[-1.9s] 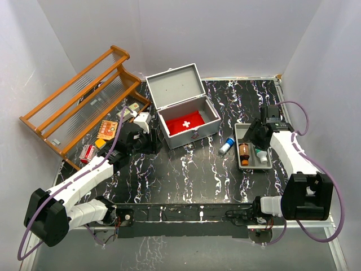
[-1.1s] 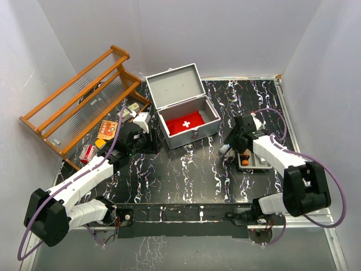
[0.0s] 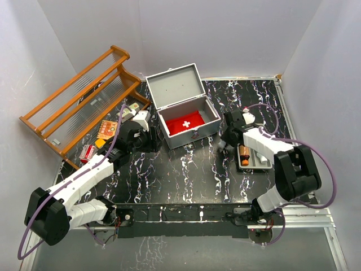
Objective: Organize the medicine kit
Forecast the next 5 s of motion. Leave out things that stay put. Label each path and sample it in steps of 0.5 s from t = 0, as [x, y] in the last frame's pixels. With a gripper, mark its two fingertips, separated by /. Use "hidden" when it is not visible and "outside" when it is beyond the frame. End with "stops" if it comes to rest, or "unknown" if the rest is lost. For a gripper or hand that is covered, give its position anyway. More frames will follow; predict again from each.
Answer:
grey metal case with hinged lid: [183, 107] [183, 107] [183, 107] [183, 107] [183, 107] [183, 107] [183, 107] [183, 108] [180, 117] [175, 131] [173, 135]
red first aid pouch: [186, 124] [186, 124] [186, 124] [186, 124] [186, 124] [186, 124] [186, 124] [187, 126] [189, 133] [189, 145] [190, 148]
small blue and white roll: [225, 142] hidden [249, 135] [249, 135] hidden hidden hidden hidden [249, 135] hidden hidden
robot's left gripper: [153, 142]/[162, 143] [152, 142]/[161, 143] [151, 142]/[160, 143] [150, 142]/[159, 143] [150, 133]/[161, 134] [138, 121]/[152, 122] [130, 119]/[145, 119] [131, 123]/[146, 123] [133, 120]/[149, 120] [132, 119]/[152, 120] [130, 120]/[150, 120]
robot's right gripper: [224, 139]/[228, 141] [250, 121]/[252, 125] [256, 130]/[257, 135] [249, 128]/[252, 137] [240, 122]/[247, 130] [197, 121]/[210, 128] [197, 123]/[208, 130] [203, 124]/[210, 127] [209, 127]/[215, 128] [208, 136]/[213, 135] [209, 133]/[221, 133]

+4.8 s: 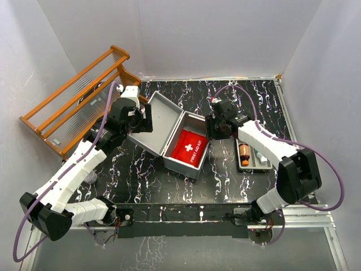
grey divided tray: [253, 146] [253, 146] [253, 146] [253, 146] [252, 146] [250, 144] [245, 138] [237, 120] [213, 123] [198, 127] [196, 130]
brown bottle with orange cap: [244, 154] [244, 154] [244, 154] [244, 154] [242, 152] [240, 148] [235, 141] [227, 126] [204, 131] [189, 135] [187, 138]
white bottle with green label: [261, 154] [261, 154] [261, 154] [261, 153] [260, 151] [258, 149] [254, 144] [246, 129] [222, 131] [208, 134] [206, 136]
robot's left gripper: [131, 120]/[151, 121] [124, 124]/[144, 123] [124, 123]/[144, 123] [125, 124]/[145, 123] [125, 124]/[145, 123] [124, 124]/[145, 123] [124, 124]/[145, 123] [116, 120]/[138, 117] [125, 125]/[143, 121] [135, 131]/[148, 129] [141, 136]/[151, 133]
robot's right gripper: [207, 138]/[217, 137] [229, 125]/[241, 129] [252, 146]/[259, 149] [251, 152]/[256, 155] [249, 153]/[253, 155] [247, 151]/[248, 151] [244, 142]/[245, 143] [234, 128]/[236, 128] [203, 133]/[205, 133] [192, 135]/[194, 135] [195, 135]/[196, 135]

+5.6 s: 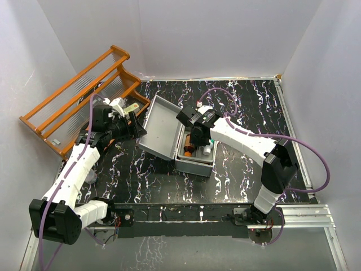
grey metal case with hinged lid: [178, 136] [178, 136] [178, 136] [178, 136] [178, 136] [178, 136] [178, 136] [178, 136] [178, 136] [183, 135] [193, 136]
robot's left gripper: [133, 135]/[146, 132] [128, 133]/[142, 130] [126, 132]/[141, 129] [126, 132]/[141, 129] [126, 133]/[141, 130] [126, 133]/[141, 130] [125, 130]/[143, 127] [132, 129]/[149, 125] [143, 133]/[157, 126] [152, 128]/[161, 121] [171, 130]/[178, 125]
robot's right gripper: [197, 144]/[199, 144] [197, 145]/[199, 145] [198, 146]/[200, 146] [198, 146]/[200, 146] [196, 146]/[198, 147] [198, 146]/[200, 147] [194, 137]/[203, 139] [206, 127]/[217, 132] [211, 129]/[223, 135] [212, 126]/[224, 132] [220, 122]/[231, 130]

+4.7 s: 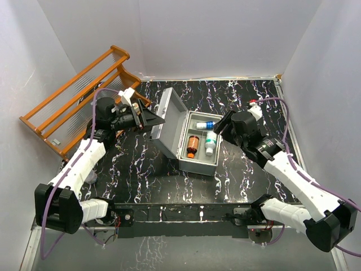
grey metal case with hinged lid: [187, 134] [198, 138] [202, 140] [197, 138] [188, 135] [181, 133] [178, 132] [183, 130] [184, 129] stops
robot's left gripper: [158, 126]/[165, 120] [181, 135]/[188, 131] [181, 133]/[191, 129] [176, 140]/[187, 137] [167, 136]/[177, 134] [156, 137]/[167, 135] [157, 131]/[167, 128] [165, 124]/[173, 122] stops
robot's right gripper: [215, 125]/[226, 132] [229, 121]/[240, 130] [224, 127]/[235, 134] [216, 144]/[220, 147] [201, 141]/[204, 142] [193, 133]/[198, 134] [207, 137]/[214, 137] [201, 138]/[208, 135] [202, 133]/[208, 130] [206, 128]/[212, 126] [211, 126]/[217, 124]

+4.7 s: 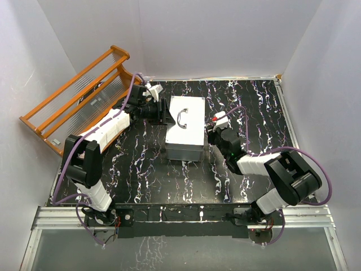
robot's left gripper: [167, 124]/[174, 123] [167, 124]/[174, 123] [167, 124]/[174, 123] [167, 124]/[175, 123] [167, 124]/[175, 123] [167, 125]/[175, 123] [168, 124]/[174, 123] [166, 124]/[174, 122] [132, 124]/[151, 120] [103, 127]/[126, 126] [82, 130]/[107, 128]
robot's right gripper: [208, 128]/[213, 126] [210, 126]/[216, 124] [207, 126]/[212, 124] [206, 122]/[212, 120] [207, 122]/[214, 119] [219, 115]/[223, 116] [207, 127]/[208, 128] [205, 126]/[206, 126] [221, 124]/[227, 126] [238, 120]/[260, 123] [276, 125]/[303, 131]

